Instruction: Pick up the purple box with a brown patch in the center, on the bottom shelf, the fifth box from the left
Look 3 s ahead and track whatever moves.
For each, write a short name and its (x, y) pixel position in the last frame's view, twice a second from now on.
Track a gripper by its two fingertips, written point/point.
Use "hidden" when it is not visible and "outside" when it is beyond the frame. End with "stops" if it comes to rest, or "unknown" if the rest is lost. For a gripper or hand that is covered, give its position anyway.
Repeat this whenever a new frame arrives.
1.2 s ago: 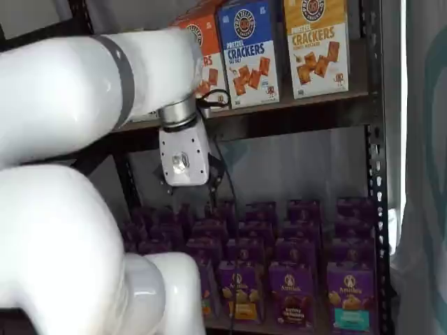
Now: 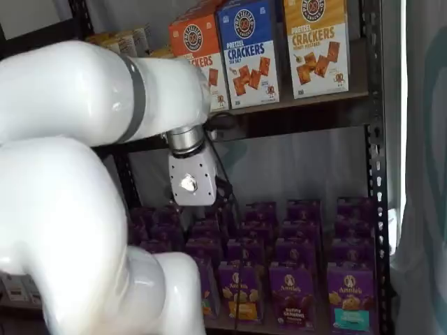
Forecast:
gripper: (188, 224)/(221, 224) (202, 244)/(234, 245) (212, 260)/(243, 261) (222, 271)/(251, 271) (227, 277)/(254, 277) (235, 280)/(261, 280) (249, 280)/(275, 279)

